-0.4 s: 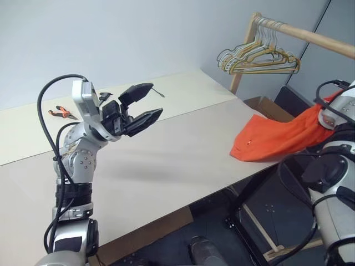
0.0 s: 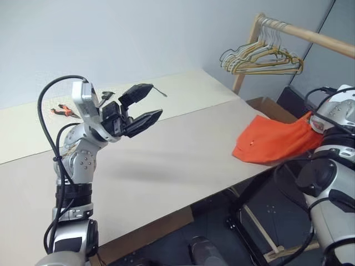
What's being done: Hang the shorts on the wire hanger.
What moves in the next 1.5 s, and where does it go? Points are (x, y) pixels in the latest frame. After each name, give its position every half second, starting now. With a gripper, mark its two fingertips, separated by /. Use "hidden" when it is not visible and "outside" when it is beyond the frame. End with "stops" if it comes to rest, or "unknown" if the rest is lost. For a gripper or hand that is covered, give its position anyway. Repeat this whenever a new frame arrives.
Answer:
left gripper: (154, 85)/(163, 110) (153, 84)/(163, 109) (133, 100)/(147, 121) (114, 132)/(131, 151)
right gripper: outside (338, 103)/(353, 83) (256, 92)/(280, 71) (196, 129)/(211, 109)

